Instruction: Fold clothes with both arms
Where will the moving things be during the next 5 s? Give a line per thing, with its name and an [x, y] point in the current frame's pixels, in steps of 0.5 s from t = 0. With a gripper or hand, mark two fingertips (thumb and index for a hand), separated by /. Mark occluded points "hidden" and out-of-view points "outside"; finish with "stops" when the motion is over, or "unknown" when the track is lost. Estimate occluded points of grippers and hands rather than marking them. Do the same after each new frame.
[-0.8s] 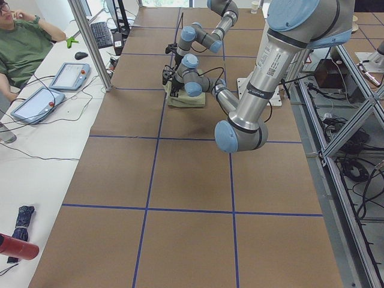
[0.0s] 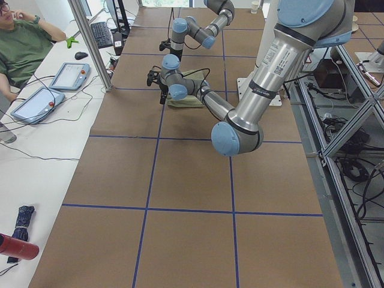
robot's left gripper: [162, 104]/[165, 92] [160, 106]/[164, 93] [161, 105]/[164, 92] [161, 104]/[164, 91] [170, 104]/[172, 92] [177, 106]/[179, 95] [172, 112]/[173, 102] [160, 115]/[162, 105] [147, 111]/[152, 101] [126, 126]/[138, 117] [130, 165]/[143, 151]
robot's right gripper: [171, 76]/[176, 70] [186, 88]/[188, 80] [176, 84]/[178, 76] [157, 69]/[159, 59] [149, 59]/[151, 51] [149, 59]/[151, 51] [149, 59]/[151, 51] [150, 60]/[151, 51] [152, 51]/[152, 43] [159, 22]/[156, 16] [177, 8]/[175, 2]

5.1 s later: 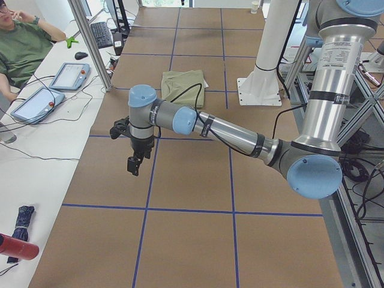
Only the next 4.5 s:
hand on the right: [14, 17]/[10, 11] [15, 17]/[11, 12] [15, 20]/[12, 14] [13, 23]/[13, 17] [11, 26]/[14, 20] [11, 26]/[13, 20] stops
robot's left gripper: [135, 174]/[147, 159] [155, 189]/[163, 170] [161, 191]/[168, 172] [162, 191]/[169, 171] [162, 188]/[169, 168] [161, 183]/[167, 164] stops
robot's right gripper: [183, 7]/[181, 0] [195, 6]/[194, 0] [197, 6]/[196, 0] stops

